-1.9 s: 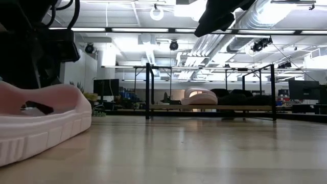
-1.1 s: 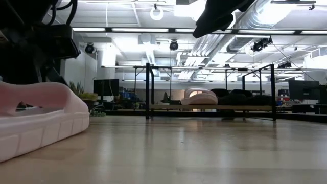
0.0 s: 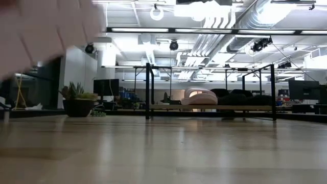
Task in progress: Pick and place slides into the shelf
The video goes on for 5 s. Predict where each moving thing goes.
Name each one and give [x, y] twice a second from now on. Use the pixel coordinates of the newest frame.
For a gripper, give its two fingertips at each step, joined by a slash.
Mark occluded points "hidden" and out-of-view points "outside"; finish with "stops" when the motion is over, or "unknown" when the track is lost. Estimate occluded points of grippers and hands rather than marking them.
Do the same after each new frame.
pink slide sandal: [41, 31] [30, 13] [57, 73] [114, 54] [127, 49] [126, 33] [136, 19] [158, 9] [183, 8] [187, 9] [189, 9]
robot's right gripper: outside/[179, 2] outside outside outside outside outside outside [171, 7]/outside [158, 5]/outside [167, 9]/outside [173, 8]/outside

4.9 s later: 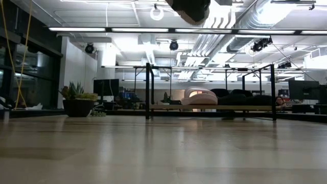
pink slide sandal: [189, 9] [191, 8] [196, 5] hidden hidden hidden hidden hidden hidden hidden hidden
robot's right gripper: [173, 8]/outside [175, 4]/outside outside outside outside outside outside outside outside outside outside

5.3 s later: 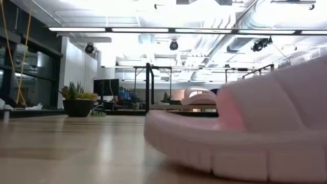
pink slide sandal: [262, 127] [263, 128] [264, 128] [264, 128] [264, 128] [267, 127] [269, 125] [270, 123] [271, 121] [273, 120] [271, 113]
robot's left gripper: outside outside outside outside/[134, 5] [187, 4]/[170, 17] [236, 35]/[223, 64] [248, 47]/[241, 81] [254, 30]/[253, 59] [257, 28]/[257, 56] [259, 37]/[261, 62] [266, 37]/[268, 51]

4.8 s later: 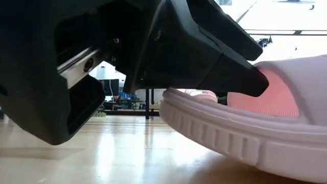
pink slide sandal: [273, 120] [268, 102] [264, 96] [252, 96] [236, 90] [218, 80] [204, 64] [197, 50] [196, 55] [194, 62] [192, 65]
robot's left gripper: [260, 35]/[263, 58] [271, 41]/[271, 42] [248, 53]/[248, 54] [218, 58]/[218, 58] [206, 37]/[206, 37] [186, 35]/[186, 35] [173, 19]/[173, 19] [170, 10]/[170, 10] [172, 14]/[172, 14] [175, 25]/[175, 25] [176, 31]/[176, 31]
robot's right gripper: outside outside outside outside outside outside outside outside [200, 18]/[200, 18] outside outside

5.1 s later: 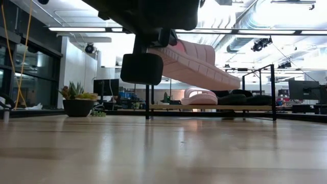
pink slide sandal: [192, 65] [192, 65] [192, 65] [192, 65] [192, 61] [192, 44] [191, 42] [190, 39] [188, 36] [188, 38] [191, 49]
robot's left gripper: [176, 31]/[176, 31] [176, 31]/[176, 31] [176, 31]/[176, 31] [176, 31]/[176, 31] [176, 30]/[176, 30] [172, 7]/[172, 7] [172, 6]/[172, 6] [172, 6]/[172, 6] [172, 6]/[172, 6] [172, 6]/[172, 7] outside/[175, 9]
robot's right gripper: outside outside outside/[178, 1] [189, 6]/[189, 14] [187, 1]/[189, 17] [192, 14]/[195, 33] [186, 23]/[189, 44] [181, 16]/[182, 32] [182, 22]/[182, 24] [182, 25]/[182, 26] [188, 41]/[188, 41]

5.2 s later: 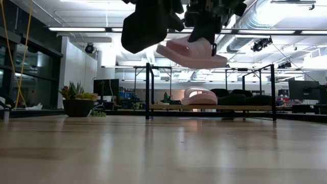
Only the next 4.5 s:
pink slide sandal: [192, 53] [191, 46] [187, 56] [181, 66] [177, 73] [173, 74] [168, 74] [166, 78] [167, 83] [169, 85]
robot's left gripper: [182, 2]/[182, 15] outside outside outside outside outside outside outside outside outside
robot's right gripper: [189, 42]/[189, 42] [189, 33]/[189, 33] [188, 51]/[188, 51] [183, 60]/[183, 60] [181, 69]/[181, 69] [179, 67]/[179, 67] [176, 73]/[176, 73] [171, 72]/[171, 72] [173, 78]/[173, 78] [174, 79]/[174, 79]

